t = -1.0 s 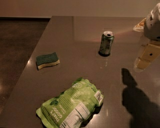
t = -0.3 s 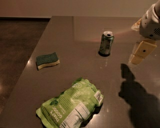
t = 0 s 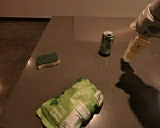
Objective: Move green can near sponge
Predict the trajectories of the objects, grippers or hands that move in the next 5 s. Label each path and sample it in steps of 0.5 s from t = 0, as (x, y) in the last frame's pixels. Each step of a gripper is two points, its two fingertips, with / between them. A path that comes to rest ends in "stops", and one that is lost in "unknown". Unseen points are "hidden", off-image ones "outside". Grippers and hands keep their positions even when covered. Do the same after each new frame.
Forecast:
green soda can: (106, 43) (106, 43) (106, 43) (106, 43) (104, 44) (98, 46) (82, 50) (74, 51) (68, 52) (67, 52) (66, 52)
robot gripper: (126, 60)/(130, 26) (119, 54)/(127, 26) (111, 51)/(121, 28) (104, 49)/(112, 32) (100, 45)/(104, 38) (95, 46)/(99, 39) (79, 51)/(83, 43) (71, 52)/(74, 44) (65, 54)/(69, 45) (64, 56)/(67, 45) (63, 58)/(68, 40)

